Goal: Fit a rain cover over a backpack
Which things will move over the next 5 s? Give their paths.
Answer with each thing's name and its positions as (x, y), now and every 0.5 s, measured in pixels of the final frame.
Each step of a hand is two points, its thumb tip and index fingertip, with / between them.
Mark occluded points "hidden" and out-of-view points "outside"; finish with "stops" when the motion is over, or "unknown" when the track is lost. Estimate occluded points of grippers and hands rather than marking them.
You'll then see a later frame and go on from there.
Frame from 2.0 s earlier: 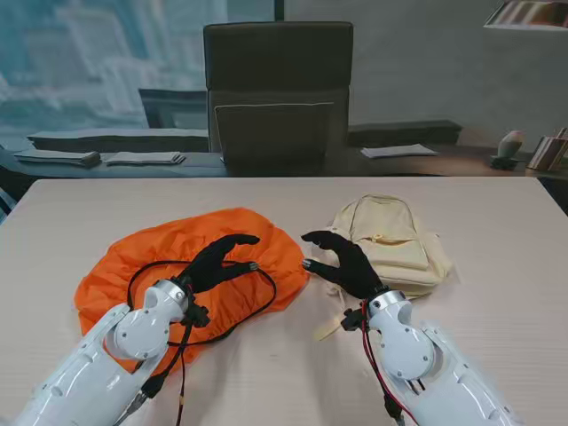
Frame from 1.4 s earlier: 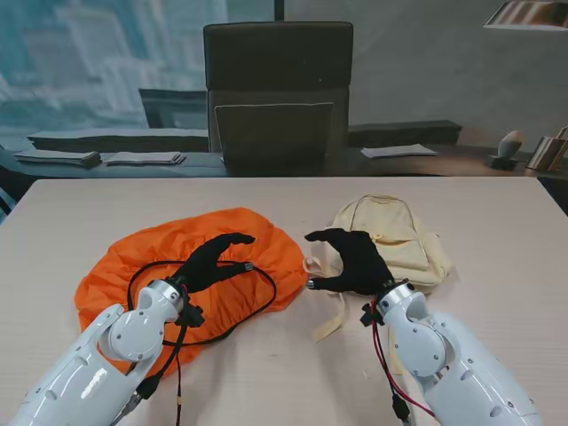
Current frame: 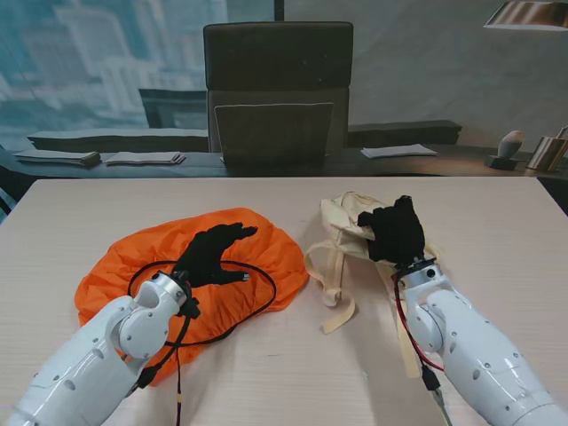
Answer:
cream backpack: (373, 233) (340, 245) (330, 239) (324, 214) (314, 190) (305, 185) (304, 185) (307, 185) (307, 193) (302, 198) (300, 196)
left robot hand: (248, 277)/(257, 230) (266, 256)/(270, 199) (289, 243)/(296, 211) (294, 215)/(294, 191) (282, 192)/(277, 171) (274, 192)/(267, 168) (277, 199)/(268, 172) (283, 204)/(270, 176) (283, 216)/(271, 182) (274, 218)/(262, 188) (267, 224)/(250, 191)
right robot hand: (369, 248)/(359, 221) (351, 247)/(339, 227) (338, 250)/(323, 226) (360, 247)/(358, 189) (374, 245)/(390, 183) (358, 248)/(377, 192) (334, 244)/(358, 201) (326, 236)/(355, 201) (329, 220)/(357, 193) (328, 218)/(357, 190) (333, 208)/(364, 180)

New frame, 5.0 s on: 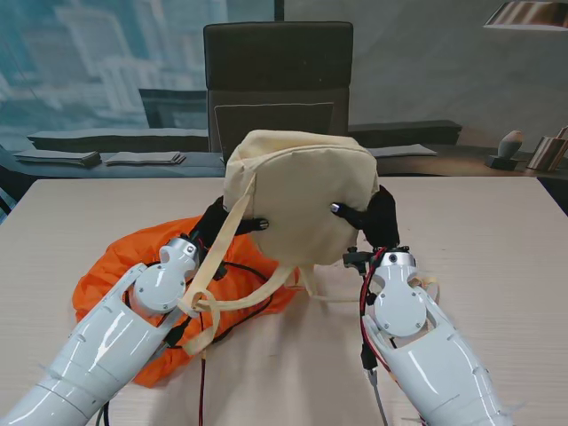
cream backpack: (300, 196) (321, 189) (340, 190) (351, 192) (336, 204) (328, 213) (338, 208) (330, 212) (292, 237) (271, 238) (286, 262)
orange rain cover: (186, 287) (193, 286) (213, 285) (242, 289) (252, 294) (263, 300) (275, 311) (273, 316) (269, 325) (262, 317) (271, 291)
left robot hand: (267, 224)/(250, 191) (259, 250)/(247, 215) (274, 278)/(273, 261) (281, 283)/(284, 268) (218, 280)/(229, 242) (217, 320)/(228, 284) (237, 275)/(239, 251) (224, 285)/(235, 261) (225, 274)/(233, 255) (222, 251)/(227, 233) (226, 241)/(223, 226)
right robot hand: (333, 208)/(364, 180) (352, 196)/(387, 171) (370, 194)/(406, 167) (381, 195)/(419, 169) (367, 208)/(406, 178) (361, 215)/(400, 185) (369, 209)/(408, 182) (362, 213)/(401, 185) (328, 233)/(362, 201) (305, 235)/(328, 202) (307, 251)/(296, 222)

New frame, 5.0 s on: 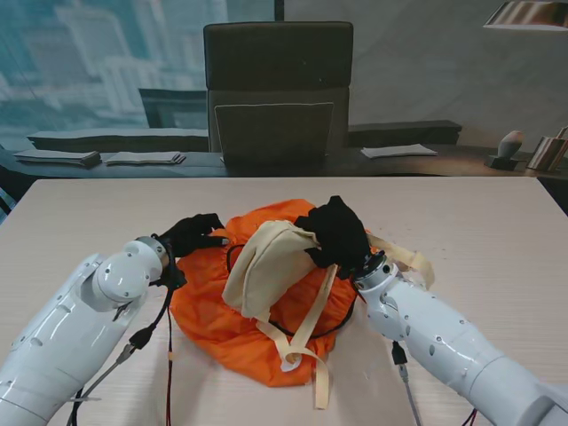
cream backpack: (286, 262) (296, 241) (293, 246) (291, 250) (294, 250) (290, 251) (283, 250) (270, 247) (265, 248) (261, 247) (259, 247)
orange rain cover: (271, 291) (271, 280) (269, 273) (265, 270) (271, 268) (273, 268) (269, 269) (256, 270) (251, 271) (247, 271) (244, 270)
left robot hand: (226, 241)/(223, 226) (221, 252)/(220, 234) (241, 221)/(239, 207) (249, 208)/(246, 194) (256, 257)/(257, 214) (261, 266)/(261, 215) (259, 251)/(251, 214) (242, 250)/(231, 218) (237, 250)/(223, 218) (232, 249)/(217, 218) (226, 247)/(211, 217)
right robot hand: (307, 251)/(296, 222) (320, 233)/(313, 203) (311, 245)/(300, 214) (296, 256)/(279, 226) (294, 260)/(279, 229) (288, 263)/(272, 228) (282, 260)/(271, 220) (327, 245)/(318, 226) (336, 265)/(317, 220) (355, 264)/(334, 212) (369, 264)/(352, 237)

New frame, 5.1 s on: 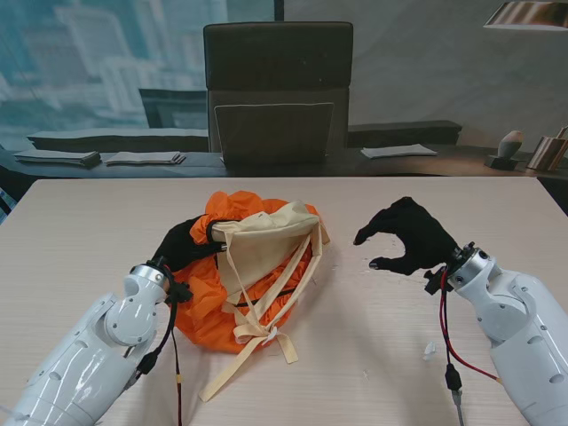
cream backpack: (258, 247) (257, 244) (257, 244) (257, 244) (260, 251) (267, 262) (261, 266) (254, 268) (248, 270) stops
left robot hand: (225, 247)/(210, 217) (223, 242)/(206, 216) (223, 243)/(207, 216) (224, 243)/(207, 216) (222, 255)/(215, 228) (217, 277)/(229, 249) (203, 290)/(218, 252) (194, 300)/(206, 250) (189, 302)/(198, 248) (184, 289)/(198, 241) (207, 265)/(211, 225)
right robot hand: (371, 264)/(355, 242) (347, 286)/(328, 274) (331, 280)/(317, 268) (315, 274)/(306, 261) (314, 270)/(308, 255) (325, 266)/(322, 250) (328, 267)/(323, 252) (324, 269)/(318, 255) stops

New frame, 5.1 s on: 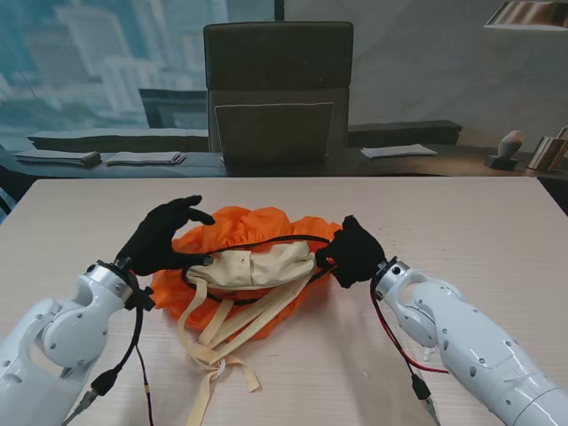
cream backpack: (249, 269) (249, 269) (254, 260) (251, 254) (257, 255) (259, 259) (255, 265) (252, 272) stops
orange rain cover: (245, 270) (247, 270) (253, 264) (254, 259) (261, 257) (264, 260) (260, 264) (255, 267) (252, 268) stops
left robot hand: (211, 260)/(214, 222) (259, 294)/(281, 236) (268, 275)/(280, 247) (252, 262)/(264, 240) (250, 267)/(262, 251) (255, 270)/(268, 246) (255, 280)/(272, 241) (242, 303)/(252, 268) (240, 324)/(248, 297) (239, 324)/(256, 295) (227, 315)/(264, 285)
right robot hand: (324, 270)/(316, 256) (324, 270)/(316, 256) (321, 272)/(313, 257) (325, 286)/(316, 272) (324, 287)/(315, 272) (300, 288)/(290, 274) (296, 286)/(286, 271) (305, 289)/(296, 275) (308, 287)/(299, 272) stops

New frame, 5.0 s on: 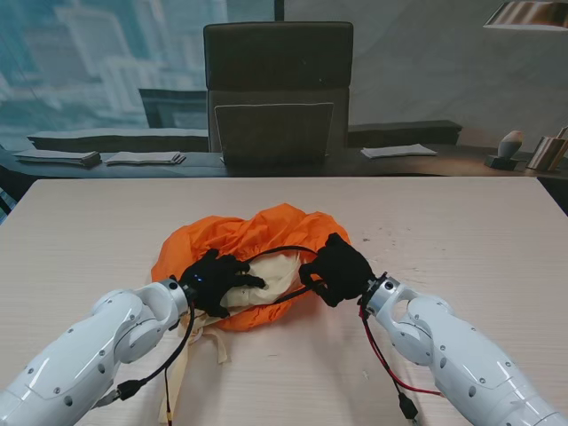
cream backpack: (248, 273) (248, 274) (248, 273) (248, 272) (249, 270) (247, 269) (245, 270) (244, 270) (247, 267) (252, 259) (255, 258)
orange rain cover: (249, 265) (248, 267) (249, 266) (250, 265) (250, 263) (249, 261) (247, 263) (247, 264) (251, 267) (261, 269) (264, 268)
left robot hand: (227, 315)/(264, 285) (230, 319)/(255, 286) (225, 326)/(263, 291) (225, 308)/(263, 290) (226, 301)/(255, 286) (236, 303)/(251, 281) (239, 305)/(249, 281) (239, 302)/(247, 278) (240, 288)/(247, 265) (242, 265)/(249, 243) (244, 261)/(252, 241)
right robot hand: (309, 285)/(300, 270) (309, 285)/(300, 270) (310, 284)/(302, 269) (313, 281)/(305, 267) (323, 278)/(314, 264) (328, 288)/(317, 271) (309, 296)/(300, 281) (302, 303)/(292, 288) (301, 312)/(292, 299) (303, 317)/(295, 308) (303, 316)/(295, 305)

